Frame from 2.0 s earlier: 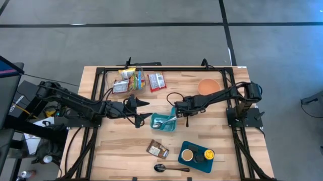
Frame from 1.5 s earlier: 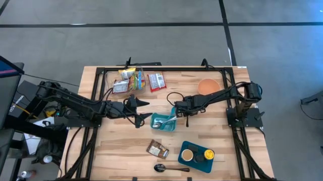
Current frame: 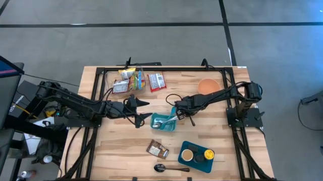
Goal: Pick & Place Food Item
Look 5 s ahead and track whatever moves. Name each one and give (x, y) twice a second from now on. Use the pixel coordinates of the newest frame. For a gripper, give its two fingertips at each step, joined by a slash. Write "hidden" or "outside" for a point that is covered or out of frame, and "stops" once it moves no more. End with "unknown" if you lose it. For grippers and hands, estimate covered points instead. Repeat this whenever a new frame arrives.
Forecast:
dark metal spoon: (188, 114) (188, 113) (190, 113) (191, 114) (191, 113) (187, 112) (181, 111) (174, 111) (169, 114) (167, 115) (168, 117)
robot's left gripper: (150, 103)/(153, 113) (150, 103)/(153, 113) (150, 103)/(153, 113) (150, 103)/(153, 113) (150, 103)/(153, 113) (150, 103)/(153, 113) (150, 104)/(153, 113) (150, 104)/(152, 114) (151, 109)/(152, 119) (150, 112)/(151, 123) (150, 113)/(151, 124)
robot's right gripper: (188, 114)/(188, 114) (189, 113)/(189, 113) (190, 112)/(190, 112) (192, 112)/(192, 112) (191, 111)/(191, 111) (188, 111)/(188, 111) (174, 113)/(174, 113) (169, 110)/(169, 110) (165, 114)/(165, 114) (165, 115)/(165, 115) (166, 118)/(166, 118)

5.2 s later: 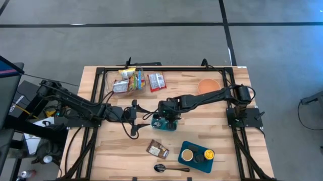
robot's right gripper: (166, 117)/(166, 117) (166, 118)/(166, 117) (166, 118)/(166, 117) (169, 118)/(169, 117) (171, 115)/(171, 115) (176, 113)/(176, 113) (181, 116)/(181, 116) (186, 119)/(186, 119) stops

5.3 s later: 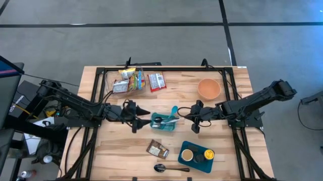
robot's left gripper: (151, 113)/(152, 121) (149, 123)/(150, 129) (143, 139)/(141, 147) (143, 135)/(142, 143) (145, 126)/(146, 134) (147, 127)/(150, 136) (143, 145)/(148, 151) (144, 145)/(150, 151) (145, 146)/(151, 152) stops

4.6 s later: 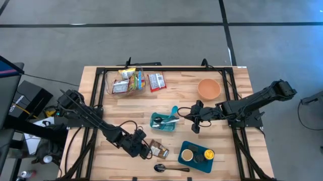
brown snack packet: (157, 149) (157, 149) (157, 149) (157, 149) (157, 149) (158, 149) (158, 149) (158, 149) (159, 149) (161, 148) (164, 147)
robot's left gripper: (147, 148)/(149, 150) (146, 149)/(148, 151) (145, 149)/(148, 150) (145, 150)/(147, 151) (145, 151)/(147, 152) (147, 152)/(150, 153) (148, 150)/(150, 151) (148, 150)/(151, 151) (150, 150)/(150, 150) (151, 148)/(151, 148) (155, 148)/(155, 148)

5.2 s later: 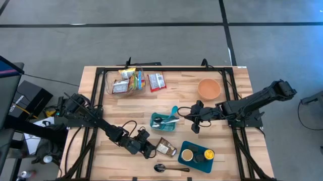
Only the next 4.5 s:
brown snack packet: (166, 147) (164, 143) (159, 144) (156, 143) (158, 141) (164, 138) (165, 138) stops
robot's left gripper: (156, 149)/(156, 149) (158, 147)/(158, 147) (158, 147)/(158, 147) (159, 145)/(159, 145) (160, 142)/(160, 142) (164, 143)/(164, 143) (164, 141)/(164, 141) (163, 143)/(163, 143) (163, 142)/(163, 142) (166, 139)/(166, 139)
robot's right gripper: (185, 117)/(185, 117) (185, 117)/(185, 117) (185, 117)/(185, 117) (185, 118)/(185, 117) (185, 117)/(185, 117) (184, 119)/(184, 119) (184, 122)/(184, 122) (181, 121)/(181, 121) (178, 121)/(178, 121) (174, 121)/(174, 121)

